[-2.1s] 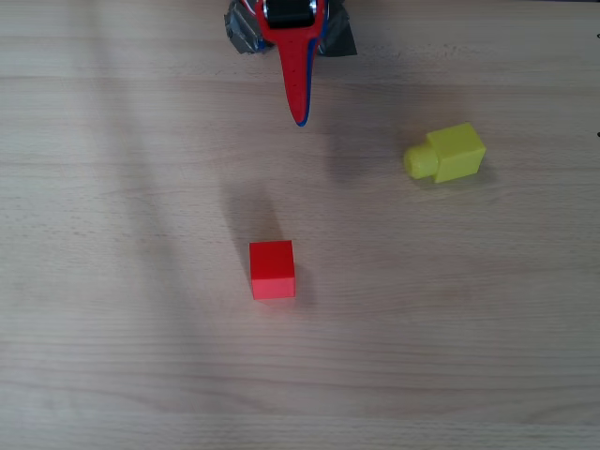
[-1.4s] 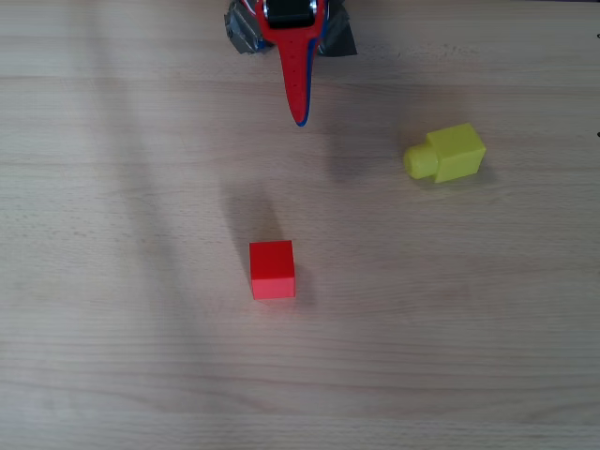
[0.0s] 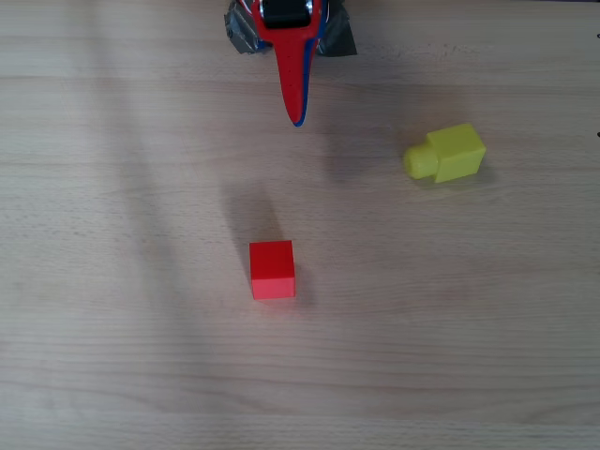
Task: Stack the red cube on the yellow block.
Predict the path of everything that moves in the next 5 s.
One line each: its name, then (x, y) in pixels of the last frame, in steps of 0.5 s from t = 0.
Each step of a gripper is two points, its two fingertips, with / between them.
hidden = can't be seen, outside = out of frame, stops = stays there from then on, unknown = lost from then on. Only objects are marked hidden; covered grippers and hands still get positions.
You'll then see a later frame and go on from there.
red cube: (272, 269) (272, 269) (272, 269) (272, 269) (272, 269) (272, 269) (272, 269) (272, 269) (272, 267) (271, 257) (270, 248)
gripper: (298, 125)/(298, 125) (298, 137)/(294, 136) (281, 134)/(258, 129) (263, 182)/(234, 207) (261, 267)/(237, 323) (268, 243)/(242, 319) (275, 199)/(258, 286) (277, 202)/(265, 315) (277, 179)/(270, 293) (284, 210)/(282, 310) (282, 228)/(280, 276)

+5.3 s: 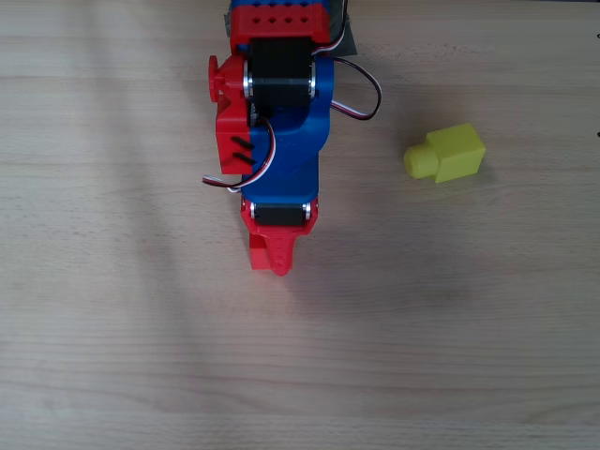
red cube: (270, 242) (266, 234) (273, 220) (318, 184) (420, 131) (459, 111) (474, 98) (460, 108) (453, 114) (455, 116) (456, 119)
gripper: (282, 235)/(280, 270) (282, 247)/(279, 277) (280, 227)/(274, 256) (329, 193)/(331, 218) (421, 138)/(440, 158) (454, 115)/(480, 132) (455, 102)/(483, 118) (443, 106)/(469, 125) (446, 115)/(470, 134) (449, 117)/(489, 149) (435, 99)/(476, 139)

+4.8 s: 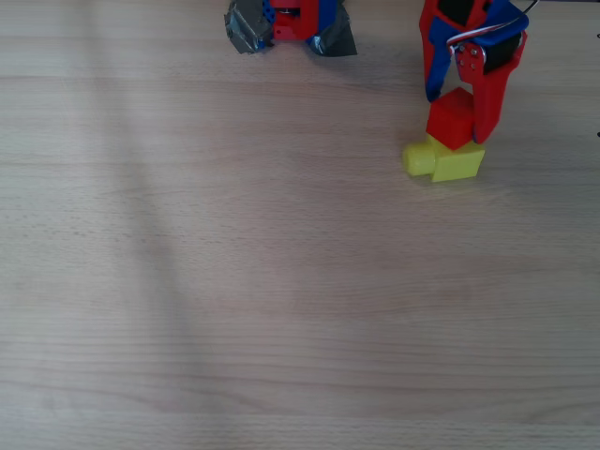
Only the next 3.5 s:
gripper: (434, 102)/(472, 139) (448, 99)/(494, 140) (450, 100)/(498, 142) (455, 84)/(505, 125) (447, 30)/(472, 47) (332, 59)/(332, 59) (289, 88)/(289, 88) (282, 114)/(282, 114)

